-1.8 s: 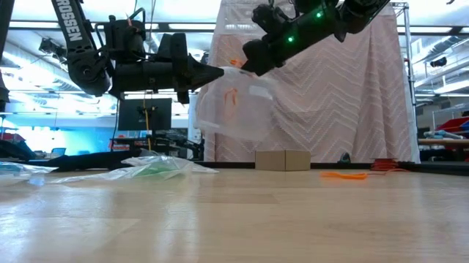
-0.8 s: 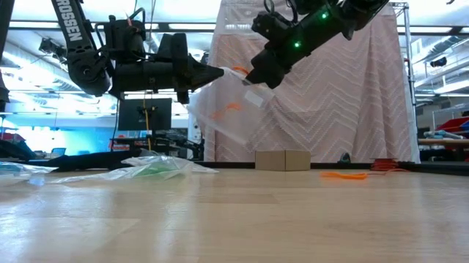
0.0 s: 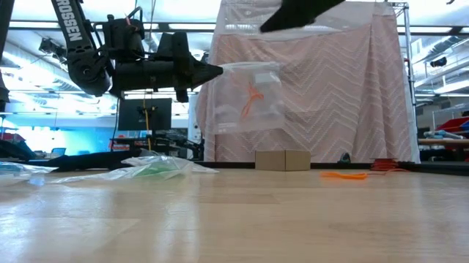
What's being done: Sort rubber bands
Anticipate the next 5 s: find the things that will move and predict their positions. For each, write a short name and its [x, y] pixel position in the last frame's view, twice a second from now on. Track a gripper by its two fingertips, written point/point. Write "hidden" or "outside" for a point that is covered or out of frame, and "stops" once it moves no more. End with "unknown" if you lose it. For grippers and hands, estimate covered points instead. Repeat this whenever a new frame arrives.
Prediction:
clear plastic zip bag: [247, 97] [249, 99] [250, 101] [250, 102] [250, 103] [250, 103] [250, 103] [238, 107] [232, 108] [237, 107] [243, 107]
orange rubber band: [250, 102] [251, 105] [252, 107] [252, 107] [252, 108] [253, 108] [253, 108] [239, 115] [229, 120] [238, 122] [247, 123]
orange rubber band: [251, 90] [248, 90] [247, 90] [247, 91] [247, 91] [247, 91] [247, 92] [236, 100] [230, 108] [238, 111] [245, 114]
orange rubber band: [344, 175] [344, 175] [344, 175] [333, 162] [289, 100] [247, 48] [242, 64] [243, 73] [248, 83] [247, 97] [245, 111]
robot's right gripper: [259, 32]/[262, 31] [334, 111]/[335, 112] [353, 181]/[353, 178] [347, 182]/[347, 182] [289, 101]/[289, 101] [249, 49]/[249, 49] [242, 63]/[242, 63] [243, 73]/[243, 73] [248, 82]/[248, 81] [248, 81]/[248, 79] [258, 73]/[258, 71]

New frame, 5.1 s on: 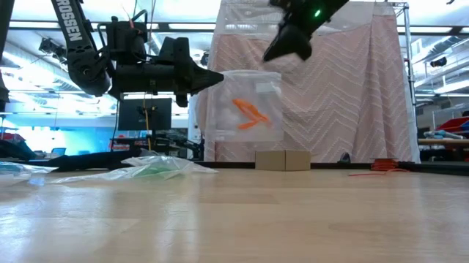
clear plastic zip bag: [245, 107] [256, 89] [266, 71] [265, 75] [264, 79] [264, 80] [263, 80] [262, 80] [263, 79] stops
orange rubber band: [253, 123] [263, 106] [273, 89] [273, 95] [271, 102] [272, 103] [270, 104] [269, 104] [271, 103] [273, 101] [274, 100]
orange rubber band: [250, 113] [258, 97] [267, 81] [266, 87] [265, 92] [265, 93] [264, 94] [262, 96] [264, 94] [266, 93] [267, 91]
orange rubber band: [250, 110] [257, 93] [263, 77] [263, 83] [262, 88] [263, 89] [262, 91] [261, 92] [262, 90] stops
robot's left gripper: [223, 77]/[223, 77] [223, 64]/[223, 64] [229, 43]/[229, 42] [231, 51]/[230, 50] [231, 54]/[231, 53] [231, 54]/[231, 54] [231, 54]/[231, 54] [230, 54]/[230, 53] [230, 54]/[230, 54] [233, 49]/[233, 48] [234, 50]/[234, 50]
robot's right gripper: [262, 61]/[262, 60] [309, 35]/[309, 36] [297, 43]/[297, 46] [297, 30]/[297, 36] [299, 35]/[299, 41] [288, 41]/[289, 44] [289, 46]/[289, 46] [289, 43]/[289, 43] [294, 52]/[295, 53] [280, 48]/[282, 51] [279, 45]/[280, 48]

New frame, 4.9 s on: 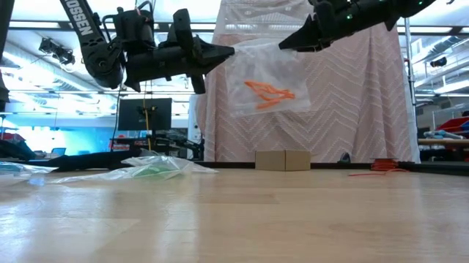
clear plastic zip bag: [267, 77] [266, 77] [269, 81] [273, 85] [277, 89] [276, 93] [273, 102] [270, 102] stops
orange rubber band: [275, 100] [271, 101] [277, 103] [285, 106] [292, 108] [292, 113] [290, 121] [288, 120] [286, 118] [286, 118] [285, 122]
orange rubber band: [267, 91] [264, 91] [269, 96] [276, 101] [282, 105] [281, 109] [278, 119] [276, 118] stops
orange rubber band: [265, 88] [262, 88] [267, 92] [274, 98] [279, 102] [279, 107] [277, 117] [274, 116] stops
robot's left gripper: [234, 50]/[234, 50] [233, 47]/[233, 47] [234, 49]/[233, 46] [234, 73]/[236, 65] [226, 82]/[233, 74] [249, 40]/[250, 29] [264, 57]/[266, 52] [265, 59]/[266, 54] [268, 58]/[269, 52] [268, 57]/[269, 53] [269, 53]/[270, 52]
robot's right gripper: [279, 45]/[280, 48] [279, 48]/[279, 48] [281, 54]/[281, 54] [282, 55]/[282, 55] [282, 56]/[282, 56] [280, 54]/[280, 54] [270, 71]/[270, 71] [268, 66]/[268, 66] [267, 64]/[267, 64] stops

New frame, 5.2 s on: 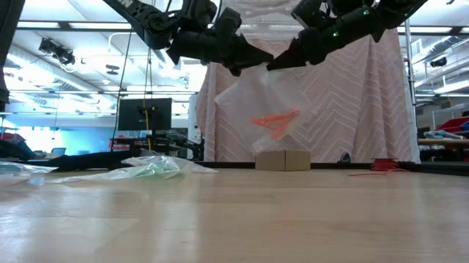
clear plastic zip bag: [267, 104] [277, 113] [297, 152] [306, 171] [306, 171] [306, 171] [306, 171] [293, 152] [285, 121] [274, 76] hidden
orange rubber band: [285, 124] [299, 124] [317, 157] [324, 173] [324, 173] [324, 173] [326, 174] [312, 157] [305, 124] [294, 76] hidden
orange rubber band: [273, 121] [287, 126] [310, 158] [320, 173] [320, 173] [320, 173] [322, 174] [305, 156] [293, 124] [280, 79] hidden
orange rubber band: [271, 119] [285, 124] [310, 157] [322, 172] [322, 172] [322, 172] [324, 173] [308, 153] [296, 118] [283, 72] hidden
robot's left gripper: [273, 59]/[273, 58] [269, 69]/[269, 69] [257, 100]/[257, 99] [252, 104]/[252, 104] [243, 112]/[243, 111] [240, 114]/[239, 114] [239, 114]/[239, 114] [237, 114]/[237, 114] [231, 90]/[230, 89] [208, 70]/[207, 69] [227, 55]/[226, 54]
robot's right gripper: [266, 64]/[266, 64] [267, 66]/[267, 66] [263, 52]/[263, 52] [281, 88]/[281, 88] [308, 139]/[304, 133] [318, 164]/[314, 153] [313, 173]/[313, 164] [296, 151]/[296, 151] [291, 82]/[291, 82] [279, 41]/[279, 41] outside

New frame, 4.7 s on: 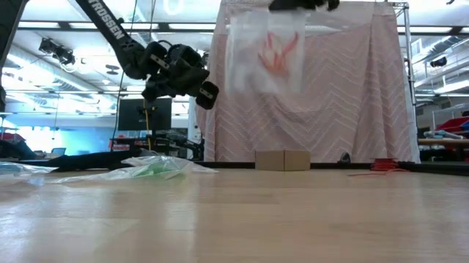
clear plastic zip bag: [265, 53] hidden hidden hidden [352, 181] [352, 181] [352, 181] [352, 181] [352, 181] [352, 181] [347, 181]
orange rubber band: [284, 53] hidden hidden hidden [371, 180] [371, 180] [371, 180] [371, 180] [371, 180] [371, 180] [366, 181]
orange rubber band: [271, 57] hidden hidden hidden [360, 180] [360, 180] [360, 180] [360, 180] [360, 180] [360, 180] [356, 180]
orange rubber band: [274, 50] hidden hidden hidden [363, 179] [363, 179] [363, 179] [363, 179] [363, 179] [363, 179] [359, 179]
robot's left gripper: [207, 73]/[206, 72] [218, 41]/[218, 40] [233, 34]/[233, 32] [240, 14]/[240, 12] [236, 5]/[235, 3] [223, 13]/[221, 11] [221, 15]/[219, 13] [228, 29]/[226, 27] [227, 35]/[226, 34] stops
robot's right gripper: [271, 10]/[271, 10] outside outside outside outside [318, 1]/[319, 5] [353, 155]/[341, 140] [290, 148]/[289, 138] [284, 158]/[284, 158] [283, 166]/[283, 166] [283, 174]/[283, 174]

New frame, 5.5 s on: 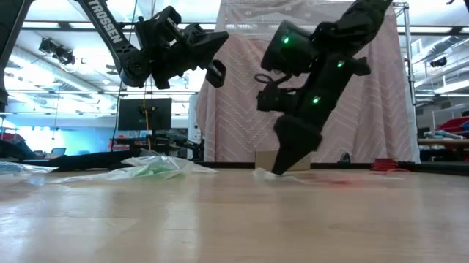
clear plastic zip bag: [323, 178] [291, 173] [282, 172] [282, 172] [281, 171] [274, 171] [267, 172] [267, 172] [267, 172] [270, 172] [298, 169]
orange rubber band: [341, 181] [303, 176] [289, 175] [289, 175] [287, 175] [279, 175] [268, 175] [268, 175] [268, 175] [271, 175] [294, 174]
orange rubber band: [334, 180] [298, 176] [284, 174] [284, 174] [282, 174] [274, 175] [264, 175] [264, 175] [264, 175] [267, 175] [289, 174]
orange rubber band: [337, 179] [300, 175] [287, 174] [287, 174] [285, 174] [277, 173] [267, 174] [267, 174] [267, 174] [271, 174] [293, 172]
robot's left gripper: [228, 35]/[226, 33] [234, 37]/[233, 35] [238, 44]/[237, 43] [219, 77]/[219, 76] [219, 69]/[219, 68] [222, 65]/[222, 64] stops
robot's right gripper: [275, 178]/[275, 178] [281, 174]/[281, 174] [276, 149]/[276, 149] [274, 148]/[274, 148] [309, 172]/[309, 172] [296, 175]/[296, 175] [280, 136]/[280, 136] [286, 145]/[291, 148] [279, 169]/[287, 171] [286, 177]/[287, 177] [304, 161]/[304, 161]

